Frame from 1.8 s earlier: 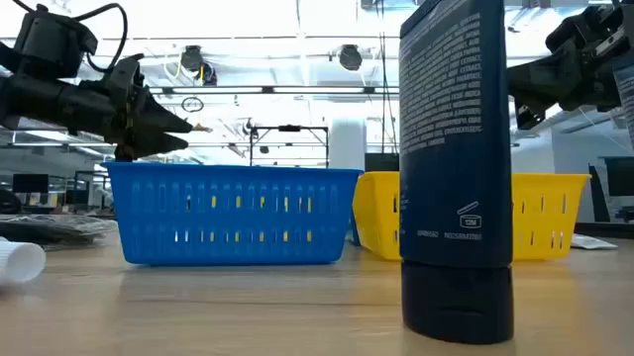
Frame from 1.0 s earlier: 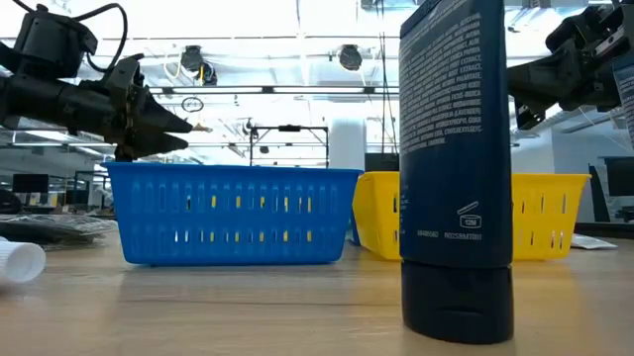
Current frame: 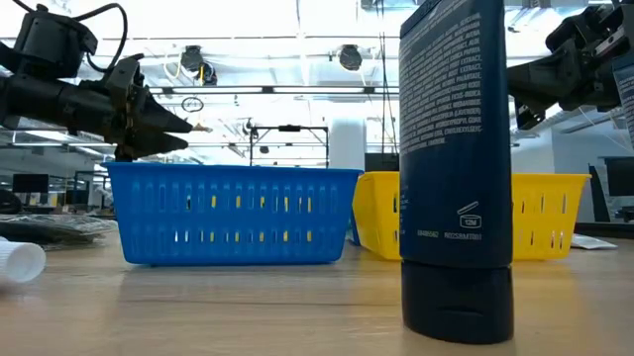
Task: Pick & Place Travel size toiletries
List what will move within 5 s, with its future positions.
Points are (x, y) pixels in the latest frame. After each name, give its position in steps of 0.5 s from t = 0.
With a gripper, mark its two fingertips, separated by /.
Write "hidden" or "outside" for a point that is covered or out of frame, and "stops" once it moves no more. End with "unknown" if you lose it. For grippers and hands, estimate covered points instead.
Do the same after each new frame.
flat white sachet: (586, 241) (586, 241) (586, 241) (586, 241) (586, 241) (587, 241) (591, 238) (592, 236) hidden hidden (368, 87)
robot's left gripper: (190, 141)/(193, 125) (190, 141)/(193, 126) (193, 129)/(195, 113) (192, 130)/(195, 114) (192, 130)/(195, 115) (191, 135)/(195, 120) (191, 138)/(194, 123) (191, 138)/(194, 123) (191, 138)/(194, 123) (195, 107)/(193, 85) (218, 69)/(214, 44)
robot's right gripper: (492, 87)/(490, 90) (494, 71)/(491, 75) (495, 139)/(495, 141) (509, 181)/(515, 188) (502, 203)/(513, 210) (505, 230)/(516, 233) (510, 237)/(516, 238) (514, 237)/(516, 237) (480, 176)/(482, 177) (407, 99)/(408, 102) (340, 56)/(341, 61)

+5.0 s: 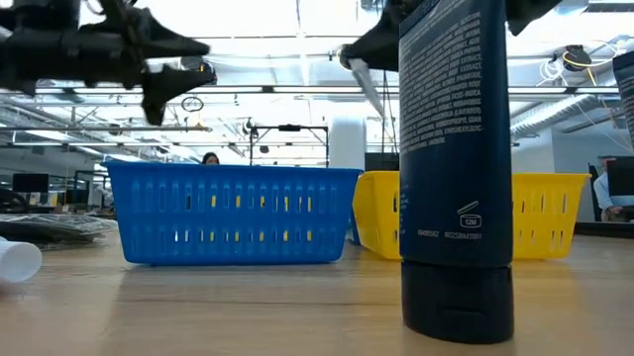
flat white sachet: (368, 87) (354, 74) (345, 65) hidden hidden hidden hidden hidden hidden hidden hidden
robot's left gripper: (218, 69)/(214, 44) (307, 52)/(311, 26) (348, 78)/(360, 58) (332, 86)/(348, 73) (331, 86)/(346, 74) (284, 98)/(293, 90) (170, 86)/(145, 54) (63, 143)/outside (3, 227)/outside outside outside
robot's right gripper: (340, 56)/(341, 61) (327, 32)/(329, 36) (330, 24)/(332, 27) (331, 25)/(331, 25) (340, 54)/(340, 54) (360, 92)/(360, 92) (364, 82)/(364, 82) (358, 73)/(358, 73) stops

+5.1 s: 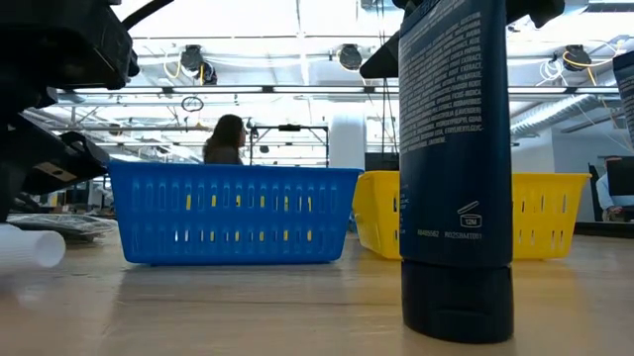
white-capped toothpaste tube: (15, 249) (73, 116) (132, 9) (200, 7) (268, 4) (311, 4) (318, 7) (325, 12) (345, 63) (377, 125) hidden
robot's left gripper: outside outside outside outside outside outside outside (332, 0)/outside (305, 54)/(308, 46) (237, 105)/(235, 95) (182, 114)/(176, 99)
robot's right gripper: (358, 73)/(358, 73) (358, 73)/(358, 73) (348, 53)/(348, 53) outside/(332, 1) outside outside outside outside (331, 46)/(332, 50) (371, 117)/(371, 119) (393, 141)/(393, 142)

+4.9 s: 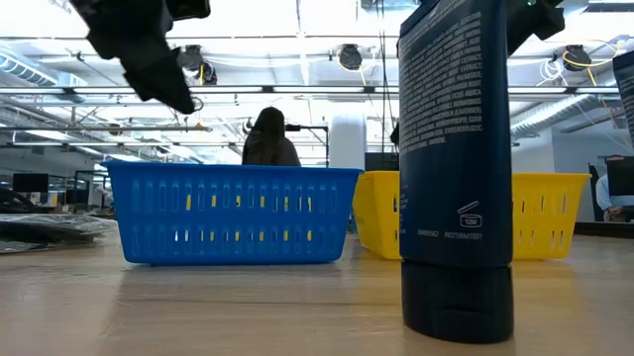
small pale gray tube: hidden hidden hidden hidden hidden hidden hidden hidden hidden (172, 30) (230, 40)
robot's left gripper: (193, 111)/(187, 96) (149, 118)/(141, 101) (37, 109)/(23, 79) outside outside outside outside outside outside (129, 63)/(130, 58) (252, 60)/(254, 58)
robot's right gripper: (391, 139)/(392, 141) (394, 140)/(395, 146) (390, 137)/(392, 143) (390, 137)/(392, 142) (391, 137)/(392, 142) (391, 137)/(392, 142) (385, 131)/(386, 137) (381, 127)/(383, 133) (381, 127)/(383, 133) (364, 107)/(367, 115) (330, 32)/(335, 49)

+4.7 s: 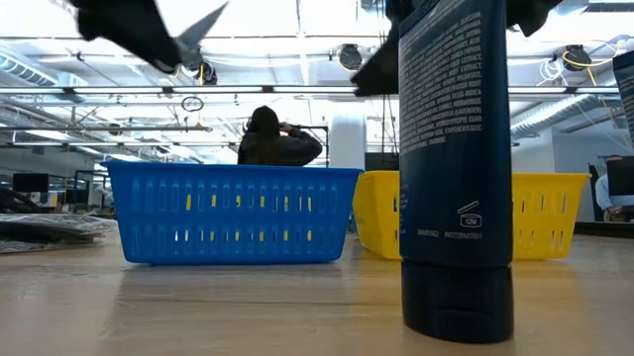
small pale gray tube: (193, 37) (254, 43) (315, 48) (329, 57) (333, 61) (350, 97) (389, 146) (403, 151) hidden hidden hidden
robot's left gripper: (185, 71)/(187, 68) (280, 50)/(283, 49) (311, 79)/(314, 79) (326, 83)/(331, 82) (323, 86)/(331, 84) (295, 97)/(309, 96) (259, 119)/(273, 121) (260, 119)/(274, 120) (260, 119)/(274, 121) (259, 123)/(273, 126) (251, 159)/(256, 164)
robot's right gripper: (347, 79)/(351, 91) (327, 16)/(332, 34) (328, 16)/(333, 32) (330, 36)/(333, 41) (332, 40)/(332, 41) (346, 76)/(346, 76) (379, 129)/(379, 129) (392, 142)/(393, 142) (395, 145)/(398, 146) (392, 143)/(397, 145) (379, 127)/(381, 132)

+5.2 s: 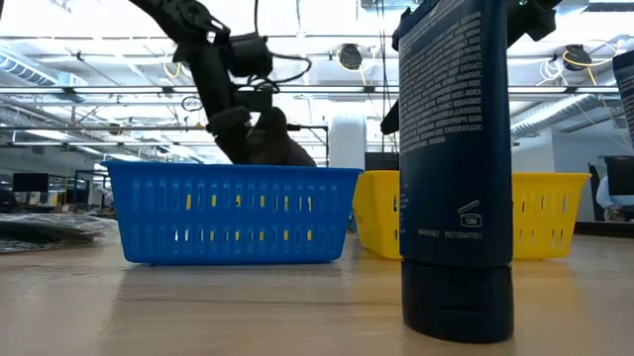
small dark toiletry tube: hidden hidden hidden hidden hidden hidden hidden (249, 164) (266, 114) (282, 78) (296, 48)
robot's left gripper: (245, 172)/(247, 172) (233, 176)/(236, 179) (242, 187)/(238, 191) (235, 225)/(225, 231) (236, 230)/(225, 236) (238, 231)/(229, 236) (235, 227)/(228, 232) (241, 168)/(237, 173) (257, 128)/(254, 131) (276, 86)/(275, 94) (289, 60)/(290, 67)
robot's right gripper: (379, 127)/(381, 132) (379, 126)/(380, 131) (373, 120)/(376, 126) (374, 119)/(376, 125) (374, 119)/(376, 125) (374, 120)/(376, 125) (374, 119)/(376, 125) (374, 119)/(376, 125) (346, 76)/(350, 86) (335, 50)/(340, 64) (329, 22)/(332, 40)

